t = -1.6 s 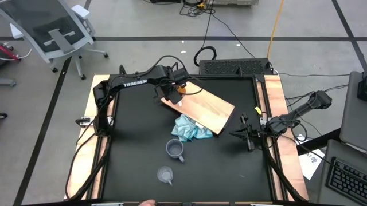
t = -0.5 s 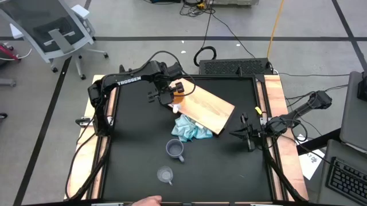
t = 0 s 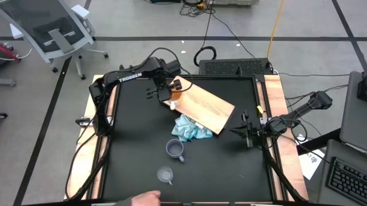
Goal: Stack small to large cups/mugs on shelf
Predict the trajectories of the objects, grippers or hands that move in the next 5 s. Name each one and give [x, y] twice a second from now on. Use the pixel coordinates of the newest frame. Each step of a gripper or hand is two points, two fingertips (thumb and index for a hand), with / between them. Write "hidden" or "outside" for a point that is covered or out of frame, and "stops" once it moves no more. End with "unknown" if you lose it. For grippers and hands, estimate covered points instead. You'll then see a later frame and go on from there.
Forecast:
white mug with orange interior: [174, 97] [177, 96] [179, 94] [181, 92] [182, 90] stops
left gripper: [167, 98]/[170, 97] [170, 97]/[172, 96] [172, 96]/[174, 94] [174, 94]/[176, 92] [174, 94]/[178, 90] [174, 94]/[178, 90] [174, 94]/[178, 89] [169, 94]/[174, 89] [161, 97]/[165, 92] [157, 104]/[159, 102] [152, 110]/[152, 109]
human hand: [159, 203]/[159, 193] [162, 204]/[159, 191] [164, 204]/[159, 189] [167, 205]/[159, 187] [170, 205]/[158, 185] outside outside outside outside outside outside

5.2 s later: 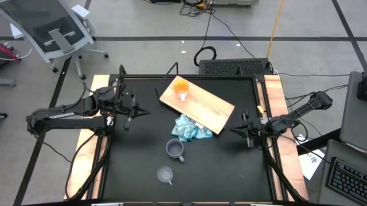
right gripper: [229, 130]/[229, 128] [229, 124]/[229, 122] [218, 113]/[218, 112] [204, 104]/[204, 102] [194, 101]/[194, 100] [186, 97]/[186, 96] [186, 96]/[186, 95] [185, 96]/[185, 94] [186, 97]/[186, 96] stops

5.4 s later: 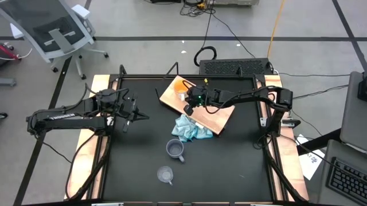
right gripper: [185, 100]/[185, 98] [184, 99]/[184, 98] [182, 99]/[182, 98] [180, 100]/[180, 98] [178, 101]/[178, 100] [178, 101]/[178, 100] [177, 103]/[177, 102] [188, 108]/[188, 107] [202, 116]/[202, 115] [207, 117]/[207, 116] [212, 117]/[212, 116]

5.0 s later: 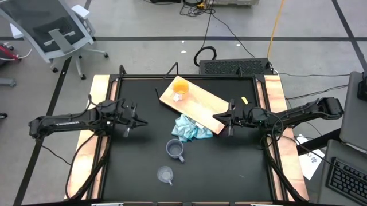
left gripper: [148, 124]/[148, 123] [148, 125]/[148, 123] [149, 124]/[149, 123] [149, 123]/[149, 122] [149, 123]/[149, 122] [149, 123]/[149, 122] [149, 123]/[149, 122] [149, 123]/[149, 122] [149, 123]/[149, 122] [151, 125]/[151, 122] [155, 127]/[156, 122]
right gripper: [212, 117]/[212, 116] [212, 117]/[212, 116] [212, 121]/[212, 119] [214, 129]/[213, 126] [217, 134]/[217, 131] [220, 137]/[222, 134] [224, 140]/[228, 137] stops

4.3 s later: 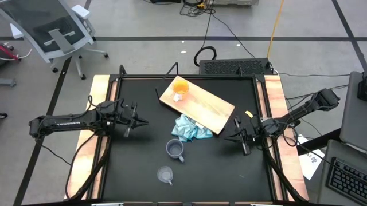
left gripper: [149, 124]/[149, 122] [153, 126]/[154, 122] [157, 128]/[159, 122] [161, 138]/[164, 130] [165, 143]/[168, 135] [169, 145]/[171, 137] [171, 146]/[172, 138] stops

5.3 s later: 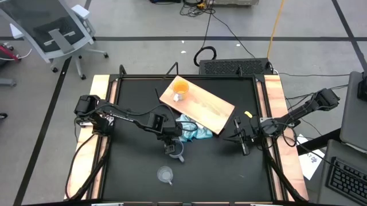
large grey mug: [175, 149] [174, 151] [171, 153] [169, 149] [171, 149] [172, 145] [172, 140] [166, 132] [158, 124] [145, 122] [135, 130]
left gripper: [173, 144]/[172, 141] [172, 145]/[171, 142] [170, 147]/[170, 144] [169, 143]/[170, 140] [171, 143]/[172, 140] [172, 139]/[173, 136] [173, 134]/[174, 131] [166, 125]/[167, 122] [158, 117]/[159, 114] [143, 115]/[144, 112] [135, 123]/[135, 120]

